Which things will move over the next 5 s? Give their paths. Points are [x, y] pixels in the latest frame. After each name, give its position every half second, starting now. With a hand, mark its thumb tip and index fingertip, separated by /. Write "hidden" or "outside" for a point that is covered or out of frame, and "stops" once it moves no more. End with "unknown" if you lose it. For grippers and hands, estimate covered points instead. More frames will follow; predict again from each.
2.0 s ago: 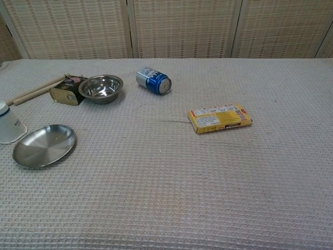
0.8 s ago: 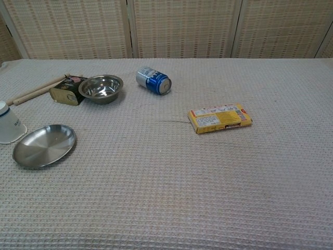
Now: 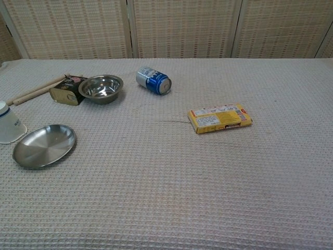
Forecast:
white die: hidden hidden hidden [31, 136] [29, 150] [28, 151] [28, 151] [28, 151] [28, 151] [28, 151] hidden
white paper cup: [7, 123] [7, 123] [7, 123] [7, 123] [7, 123] [7, 123] [7, 123] [7, 123] [9, 122] [20, 116] [34, 136]
left robot hand: outside outside outside [28, 141]/[32, 131] [30, 141]/[41, 124] outside [0, 116]/[2, 84] [0, 121]/[8, 95] [0, 122]/[9, 101] [3, 116]/[21, 94] [19, 137]/[40, 114]

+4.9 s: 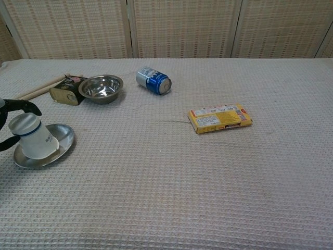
white die: hidden hidden hidden hidden hidden [41, 153] hidden hidden hidden [31, 154] [31, 154]
white paper cup: [34, 136] [31, 135] [43, 131] [34, 132] [31, 144] [28, 137] [26, 143] [18, 134] [9, 125] [2, 123] [0, 130]
shallow steel plate: [44, 146] [44, 146] [44, 146] [44, 146] [37, 150] [36, 153] [35, 152] [31, 152] stops
left robot hand: [19, 137]/[40, 115] [16, 136]/[37, 113] [28, 132]/[48, 109] [20, 133]/[40, 110] [15, 144]/[38, 121] [12, 137]/[34, 115] [10, 144]/[33, 121] [5, 137]/[27, 115] outside outside outside

